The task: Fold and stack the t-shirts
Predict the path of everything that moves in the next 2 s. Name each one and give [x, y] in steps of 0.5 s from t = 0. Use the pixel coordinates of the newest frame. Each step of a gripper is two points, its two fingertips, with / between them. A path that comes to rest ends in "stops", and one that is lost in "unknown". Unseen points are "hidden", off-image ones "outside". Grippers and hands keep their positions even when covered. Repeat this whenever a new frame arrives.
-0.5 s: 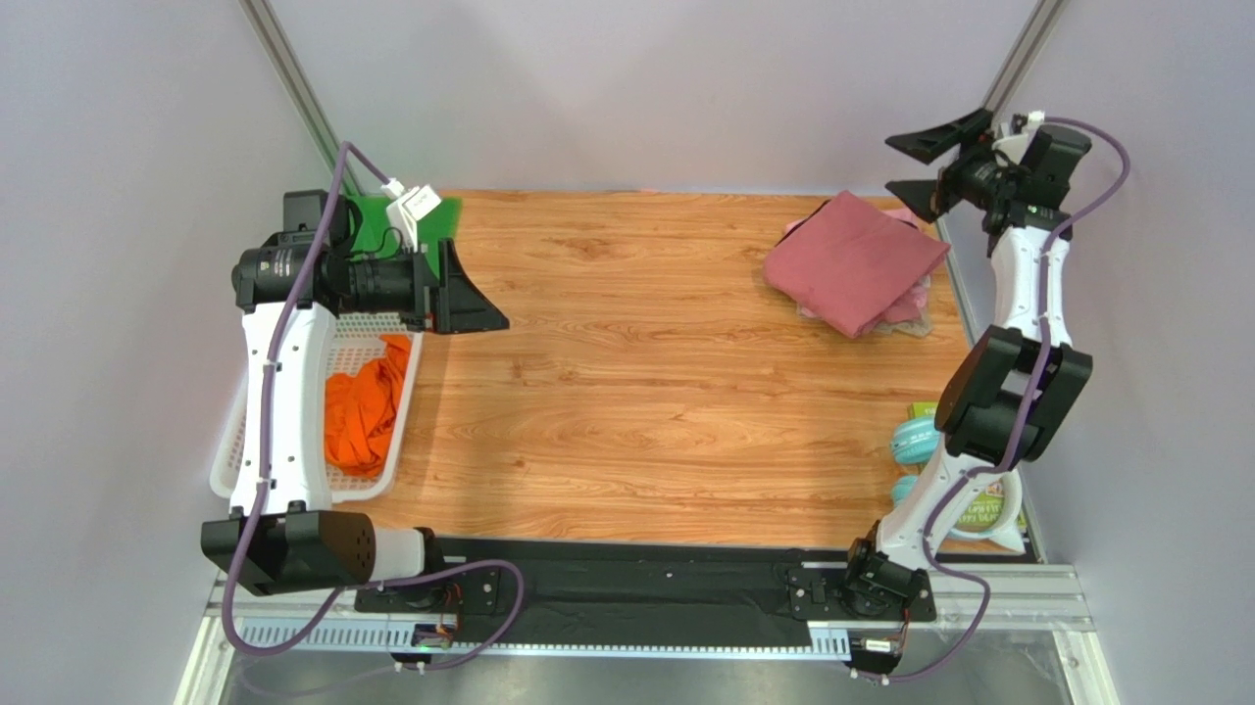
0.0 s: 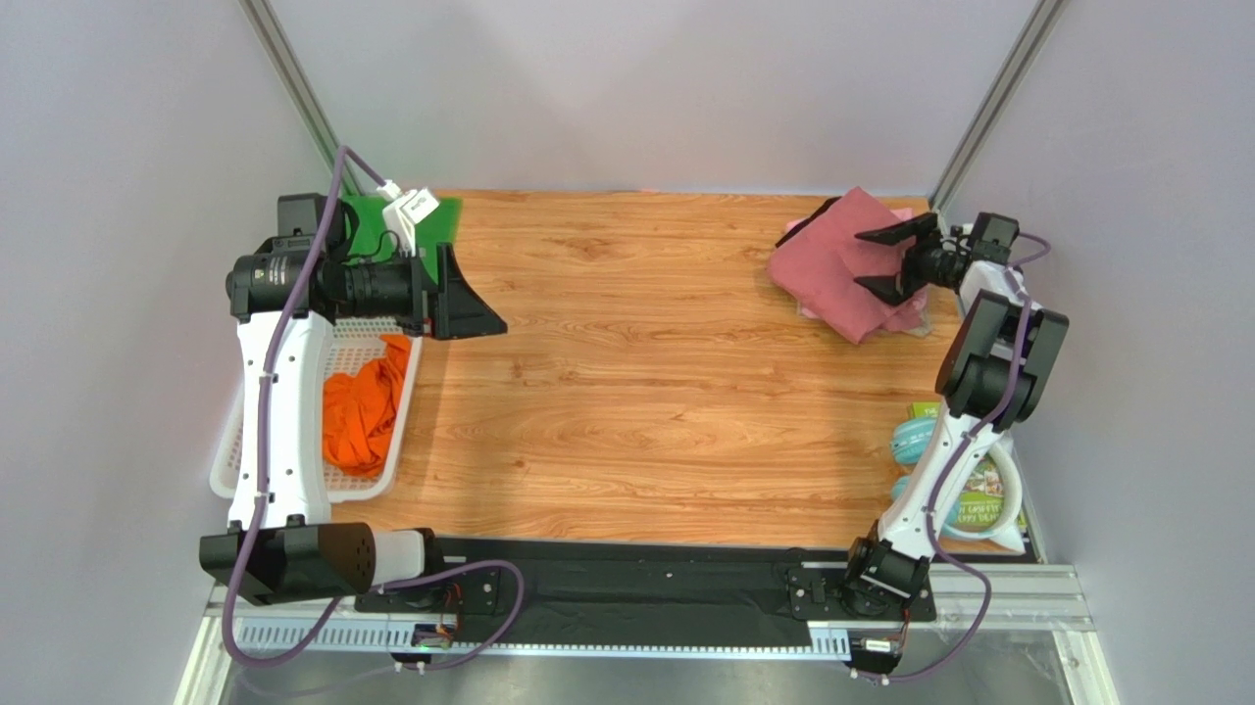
robot's left gripper: [478, 320]/[506, 324] [466, 314]/[500, 316] [443, 316]/[490, 325] [443, 334]/[494, 341] [446, 326]/[499, 337]
robot's right gripper: [860, 237]/[860, 278] [819, 145]/[843, 183] [719, 312]/[768, 311] [734, 351]/[791, 355] [737, 346]/[796, 349]

